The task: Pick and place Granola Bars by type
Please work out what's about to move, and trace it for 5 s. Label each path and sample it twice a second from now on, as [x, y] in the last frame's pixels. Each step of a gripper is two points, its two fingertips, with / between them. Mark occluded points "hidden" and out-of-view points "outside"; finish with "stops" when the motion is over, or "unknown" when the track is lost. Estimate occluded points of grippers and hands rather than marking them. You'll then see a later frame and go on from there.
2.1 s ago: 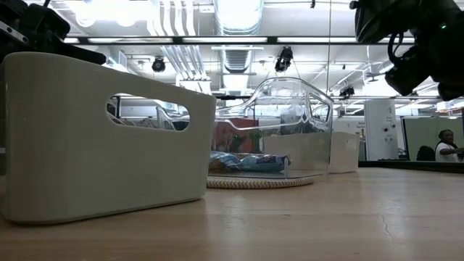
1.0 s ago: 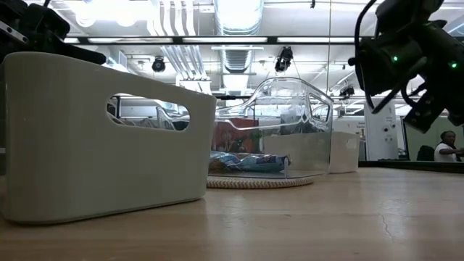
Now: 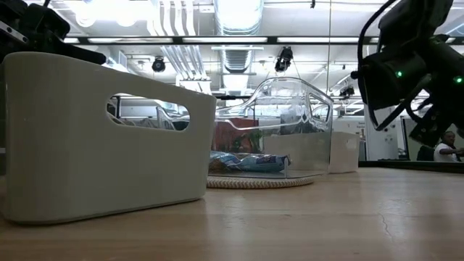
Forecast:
blue-wrapped granola bar: hidden hidden hidden hidden hidden hidden [409, 93] [362, 87] [328, 92] [315, 120] hidden
right gripper: outside outside outside outside outside outside [389, 80]/[403, 86] [347, 75]/[361, 80] [315, 81]/[327, 85] [303, 114]/[315, 116] [299, 134]/[312, 136]

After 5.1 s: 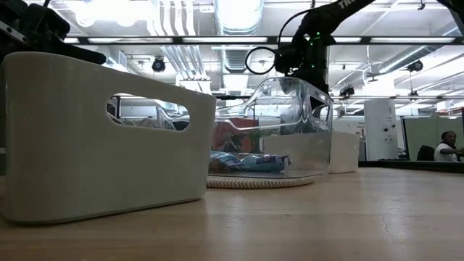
right gripper: [299, 138]/[311, 139] [296, 131]/[314, 132] [293, 123]/[317, 125] [294, 92]/[323, 93] [313, 41]/[342, 50] [343, 22]/[369, 45] [355, 25]/[374, 55] [357, 24]/[375, 64] [357, 36]/[373, 74] [360, 44]/[376, 79] [364, 52]/[378, 84]

